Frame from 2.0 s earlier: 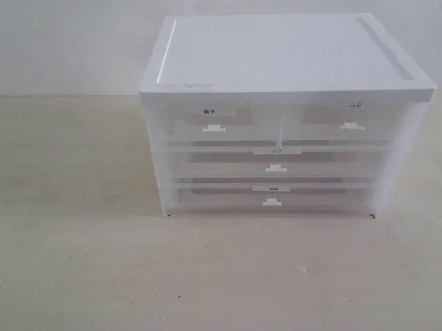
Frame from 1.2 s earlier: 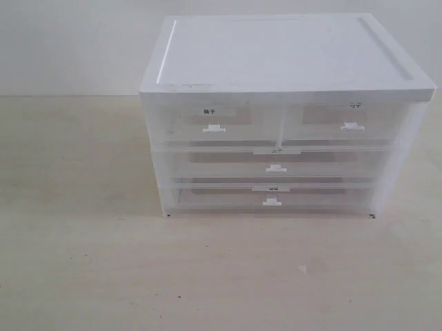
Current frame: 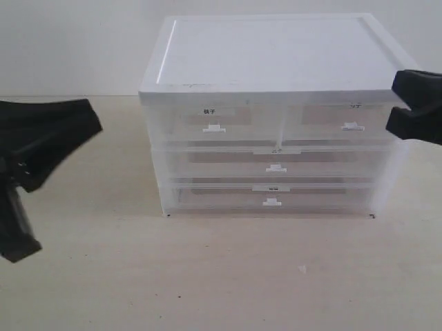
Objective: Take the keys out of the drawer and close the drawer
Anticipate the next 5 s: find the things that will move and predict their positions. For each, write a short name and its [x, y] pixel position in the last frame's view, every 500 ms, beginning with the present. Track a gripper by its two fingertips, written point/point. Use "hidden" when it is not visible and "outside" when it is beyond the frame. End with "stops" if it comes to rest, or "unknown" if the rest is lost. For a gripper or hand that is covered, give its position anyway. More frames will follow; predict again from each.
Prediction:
small clear plastic drawer: [340, 119] [340, 119] [338, 118] [338, 118] [338, 118] [338, 118] [338, 117] [339, 115] [341, 112] [339, 127] [346, 136]
robot's left gripper: [85, 126]/[90, 135] [206, 130]/[220, 160] [214, 125]/[227, 152] [213, 125]/[227, 152] [213, 125]/[227, 152] [213, 125]/[227, 152] [213, 124]/[226, 151] stops
robot's right gripper: [394, 99]/[394, 99] [379, 130]/[379, 130] [356, 151]/[359, 150] [341, 171]/[361, 143] [342, 166]/[351, 134] [348, 166]/[348, 165] [334, 176]/[343, 135] [351, 160]/[355, 140] [358, 146]/[358, 145] [352, 171]/[352, 170] [366, 187]/[366, 186]

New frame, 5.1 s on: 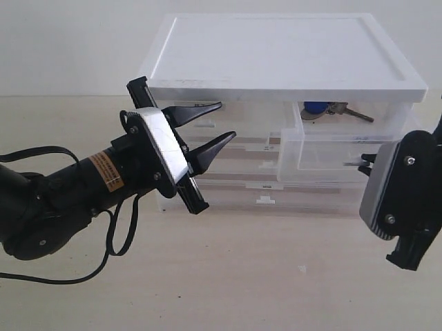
bunch of keys with blue fob: [330, 109] [330, 107] [329, 105] [329, 105] [329, 105] [329, 105] [329, 105] [329, 105] [330, 107] [338, 118] hidden
small clear plastic drawer: [347, 138] [346, 134] [345, 131] [345, 131] [345, 131] [345, 131] [346, 132] [346, 132] [346, 133] [352, 144] [362, 163]
robot's right gripper: [366, 187]/[366, 186] [352, 211]/[380, 162] [326, 243]/[365, 197] outside [331, 79]/[358, 17] [342, 156]/[340, 102] [335, 169]/[330, 116] [322, 168]/[322, 118] [326, 180]/[325, 142] [333, 175]/[333, 171] [352, 221]/[352, 219]

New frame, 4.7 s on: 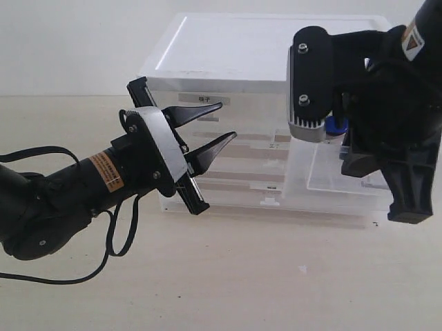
bunch of keys with blue fob: [345, 127] hidden hidden [342, 142] [342, 142] [344, 141] [345, 140] [345, 140] [347, 143] [355, 149] [364, 157]
small clear plastic drawer: [357, 153] [365, 169] [362, 170] [361, 171] [361, 171] [363, 169] [366, 169] [367, 169] [368, 169] [370, 170] [374, 171]
robot's right gripper: [347, 185]/[347, 182] [356, 230]/[355, 227] [333, 267]/[323, 222] [357, 177]/[369, 134] [343, 176]/[365, 146] [322, 180]/[356, 146] [336, 160]/[342, 155] [342, 162]/[342, 162] [335, 145]/[335, 145] [342, 181]/[342, 181] [352, 140]/[352, 140]

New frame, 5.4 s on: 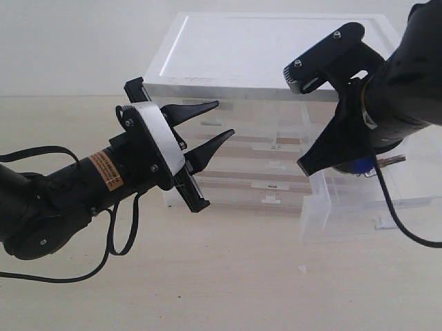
bunch of keys with blue fob: [365, 161] [368, 169] [369, 173] [369, 174] [372, 172] [380, 165] [379, 100] [380, 74] [322, 85] [266, 125] [249, 160]
robot's left gripper: [209, 123]/[224, 149] [209, 122]/[224, 147] [209, 122]/[224, 147] [209, 122]/[224, 147] [209, 121]/[224, 147] [209, 121]/[224, 147] [209, 121]/[224, 147] [224, 150]/[225, 154] [180, 85]/[183, 90] outside outside
robot's right gripper: [349, 163]/[349, 162] [356, 184]/[356, 184] [365, 180]/[420, 146] [342, 210]/[384, 181] [346, 206]/[367, 189] [365, 165]/[365, 164] [372, 81]/[373, 80] [368, 51]/[369, 50] [303, 43]/[304, 42] [233, 109]/[234, 109] [218, 157]/[218, 156]

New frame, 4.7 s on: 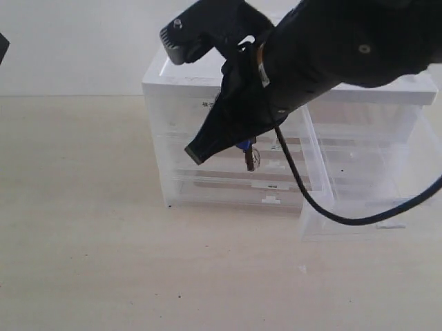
bunch of keys with blue fob: [248, 149] [249, 167] [260, 173] [246, 179] [242, 206] [236, 219] [228, 226] [221, 232] stops
robot's right gripper: [225, 143]/[226, 143] [233, 165]/[234, 165] [239, 176]/[240, 176] [225, 181]/[226, 180] [222, 217]/[223, 216] [225, 211]/[227, 209] [215, 217]/[231, 192] [217, 122]/[217, 122] [315, 129]/[315, 129] [323, 250]/[323, 250] [330, 290]/[330, 290]

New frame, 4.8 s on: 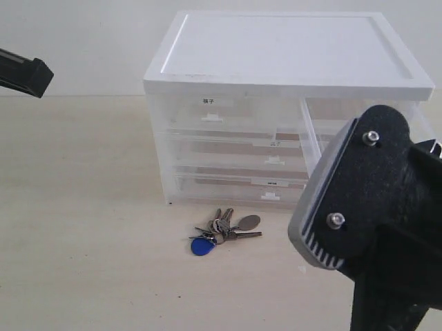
small clear plastic drawer: [372, 166] [372, 166] [372, 166] [372, 166] [370, 165] [365, 158] [358, 147] [356, 142] [356, 142] [353, 137] [349, 128]
robot's right gripper: [312, 266]/[312, 266] [362, 292]/[362, 292] [372, 256]/[372, 256] [361, 251]/[361, 251] [372, 232]/[372, 232] [363, 213]/[363, 213] [359, 190]/[359, 190] [367, 171]/[367, 171] [364, 148]/[364, 148] [335, 215]/[335, 215] [348, 182]/[348, 182]

